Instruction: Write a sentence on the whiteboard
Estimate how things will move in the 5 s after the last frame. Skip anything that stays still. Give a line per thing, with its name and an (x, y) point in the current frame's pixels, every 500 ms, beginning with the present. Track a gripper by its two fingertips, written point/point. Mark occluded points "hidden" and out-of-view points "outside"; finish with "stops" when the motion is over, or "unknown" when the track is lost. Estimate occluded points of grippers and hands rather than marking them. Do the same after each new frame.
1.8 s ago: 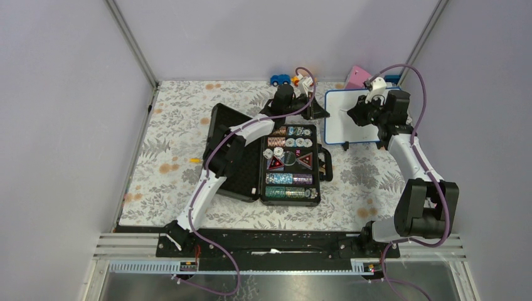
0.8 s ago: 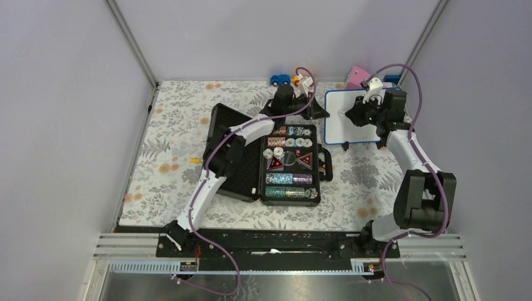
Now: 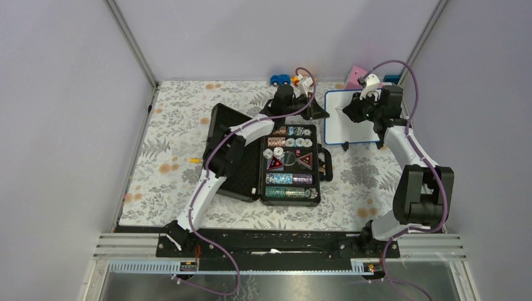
robot's right gripper: (344, 109)/(345, 109) (345, 109)/(346, 108) (346, 111)/(347, 111) (347, 111)/(348, 111) (350, 107)/(351, 106) (350, 114)/(351, 114) (350, 112)/(352, 112) (355, 107)/(357, 107) (354, 109)/(355, 109) (349, 112)/(350, 112) (345, 113)/(346, 112)

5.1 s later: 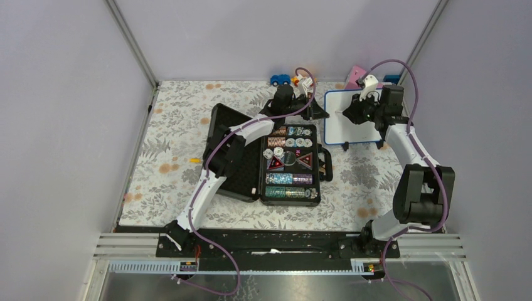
white marker: (344, 113) (343, 112) (345, 108) (346, 109) (346, 112) (347, 114) (349, 110) (352, 110) stops
robot's right gripper: (344, 112)/(345, 112) (343, 111)/(344, 111) (346, 106)/(347, 106) (346, 108)/(348, 108) (347, 112)/(349, 112) (347, 114)/(348, 114) (349, 109)/(351, 108) (353, 110)/(355, 109) (352, 113)/(354, 113) (355, 110)/(356, 110) (355, 109)/(357, 108)

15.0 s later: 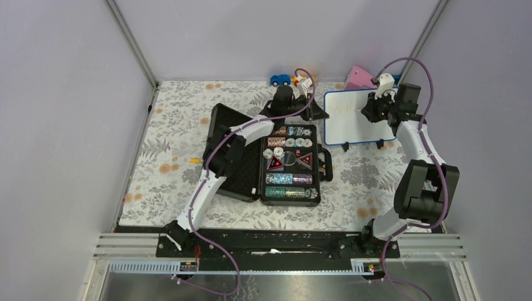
white marker: (362, 111) (364, 108) (365, 105) (365, 105) (363, 108) (363, 111) (366, 113) (368, 113) (372, 107) stops
robot's right gripper: (363, 111)/(364, 110) (364, 109)/(365, 108) (367, 104)/(368, 103) (365, 103)/(366, 102) (362, 104)/(364, 104) (361, 112)/(362, 111) (368, 114)/(369, 114) (368, 113)/(370, 113) (376, 105)/(377, 105) stops

